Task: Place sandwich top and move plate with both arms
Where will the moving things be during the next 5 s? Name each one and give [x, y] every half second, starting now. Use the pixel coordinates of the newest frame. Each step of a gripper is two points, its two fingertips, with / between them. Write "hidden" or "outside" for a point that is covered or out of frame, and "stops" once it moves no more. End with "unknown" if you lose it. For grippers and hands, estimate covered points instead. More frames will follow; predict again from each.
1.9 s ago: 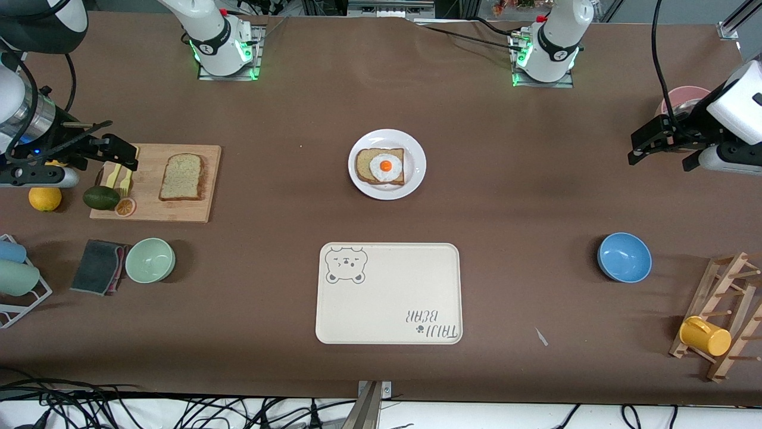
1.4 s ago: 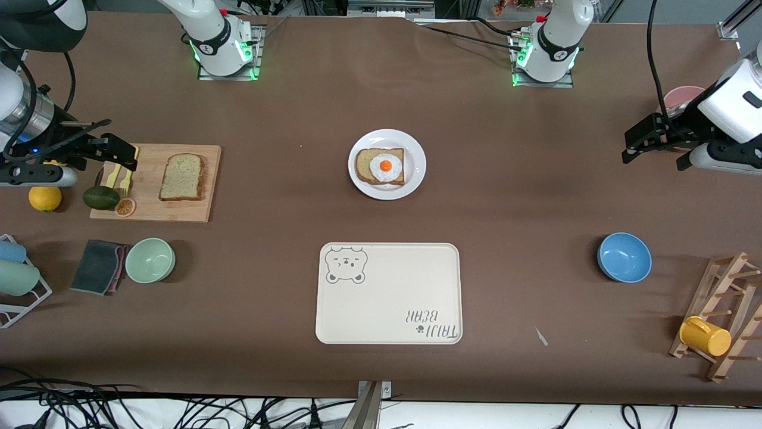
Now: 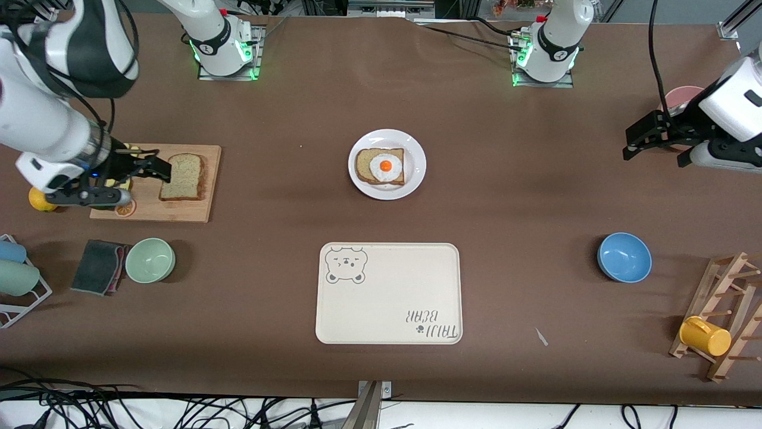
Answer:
robot's right gripper: [126, 179]/[167, 179] [151, 180]/[187, 179] [161, 186]/[195, 185] [165, 185]/[197, 186] [175, 187]/[204, 189] [182, 186]/[205, 188] [185, 184]/[206, 186] [189, 185]/[196, 185] [188, 181]/[194, 181] [188, 181]/[190, 181] [186, 184]/[188, 184]

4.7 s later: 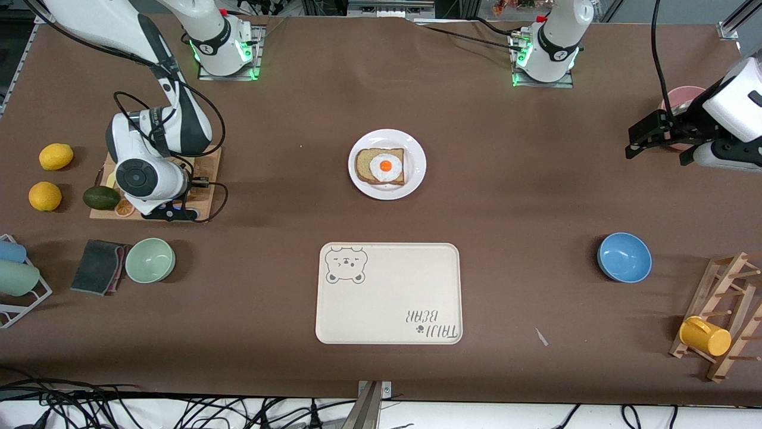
plain bread slice: [182, 178] [179, 174] [201, 171] [254, 168] [317, 165] [380, 162] [384, 160] [386, 158] hidden [387, 157] [387, 157]
robot's left gripper: [628, 153]/[678, 160] [627, 153]/[677, 160] [627, 153]/[677, 160] [627, 153]/[677, 160] [631, 153]/[681, 160] [633, 153]/[683, 159] [643, 154]/[693, 158] [661, 163]/[708, 164] [655, 173]/[699, 172] [642, 185]/[683, 181] [593, 210]/[627, 205]
robot's right gripper: [189, 182]/[191, 182] [185, 181]/[187, 181] [205, 175]/[207, 175] [277, 169]/[279, 169] [356, 158]/[358, 159] [380, 151]/[382, 151] [383, 154]/[384, 155] [389, 155]/[397, 157] [376, 160]/[407, 167] [307, 199]/[343, 206] [243, 205]/[281, 208]

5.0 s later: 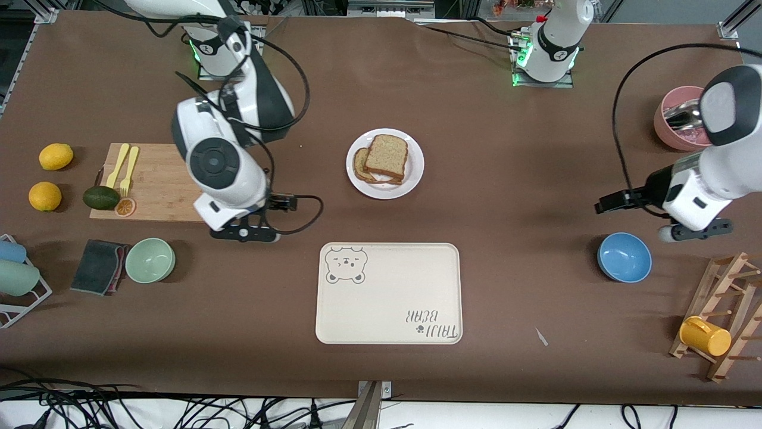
plain bread slice: [387, 157] [387, 157] [387, 157] [387, 157] [387, 157] [387, 157] [387, 157] [384, 157] [382, 157] [381, 158] [385, 176]
white plate: [385, 164] [385, 164] [385, 164] [385, 164] [385, 164] [385, 164] [385, 164] [383, 164] [381, 164] [380, 166] [385, 184]
bread slice with fried egg: [379, 167] [379, 167] [379, 167] [379, 167] [379, 167] [379, 167] [379, 167] [377, 167] [375, 167] [374, 168] [379, 187]
robot's left gripper: [599, 208]/[634, 204] [547, 216]/[574, 211] [501, 217]/[523, 211] [455, 198]/[475, 200] [425, 167]/[443, 175] [417, 165]/[433, 172] [414, 164]/[429, 171] [407, 160]/[414, 164] [410, 163]/[411, 163] [410, 164]/[411, 164] [416, 178]/[416, 179]
robot's right gripper: [248, 205]/[286, 208] [208, 202]/[247, 203] [166, 192]/[206, 192] [138, 181]/[178, 184] [115, 166]/[155, 170] [107, 165]/[150, 169] [102, 163]/[145, 168] [86, 149]/[131, 155] [85, 150]/[126, 157] [90, 153]/[131, 160] [94, 159]/[138, 167]

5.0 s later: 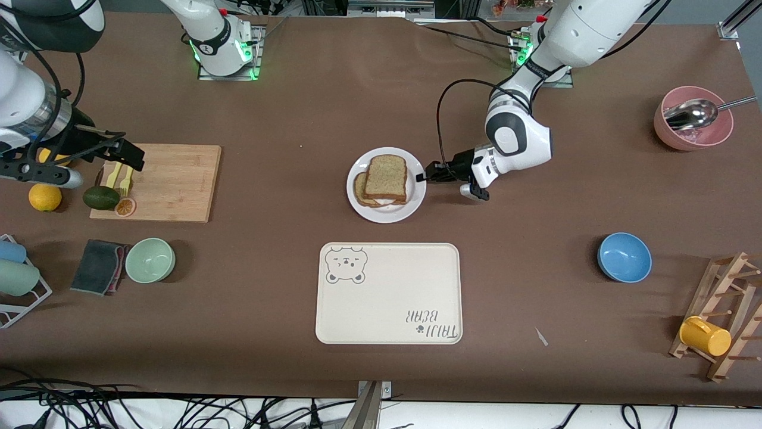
plain bread slice: [386, 178] [388, 195] [394, 234] [399, 269] [402, 288] [404, 292] stops
white plate: [386, 185] [387, 203] [393, 241] [398, 276] [402, 295] [404, 300] stops
bread slice with fried egg: [380, 188] [380, 207] [385, 246] [390, 283] [393, 302] [394, 307] stops
robot's left gripper: [416, 179]/[417, 179] [418, 196]/[419, 196] [426, 227]/[427, 227] [426, 261]/[427, 261] [428, 276]/[429, 276] [429, 282]/[433, 281] [431, 283]/[439, 280] [436, 262]/[447, 260] [454, 238]/[468, 238] [476, 210]/[492, 216] [494, 193]/[514, 198]
robot's right gripper: [94, 159]/[139, 167] [98, 157]/[143, 165] [94, 153]/[139, 161] [77, 155]/[123, 163] [61, 158]/[106, 168] [70, 161]/[113, 169] [66, 159]/[109, 168] [58, 154]/[101, 164] [54, 151]/[97, 161] [45, 151]/[91, 156] [39, 151]/[85, 156]

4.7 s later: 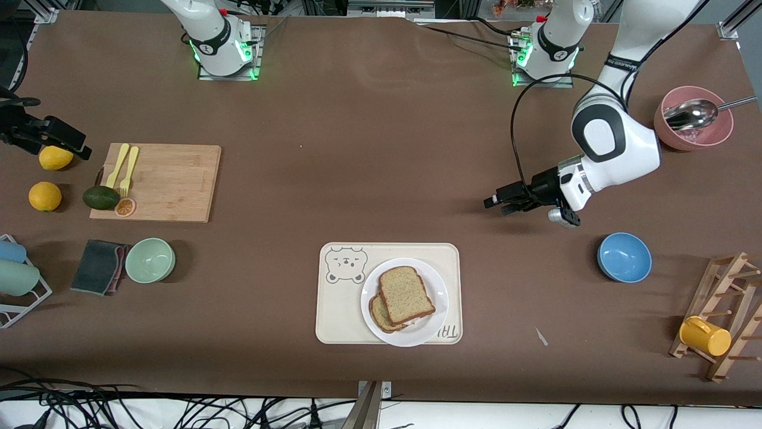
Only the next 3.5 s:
robot's left gripper: [485, 205]/[500, 211] [508, 191]/[529, 195] [552, 182]/[580, 181] [633, 173]/[671, 168] [672, 165]/[712, 157] [664, 152]/[706, 145] [651, 151]/[695, 144] [660, 150]/[708, 143]

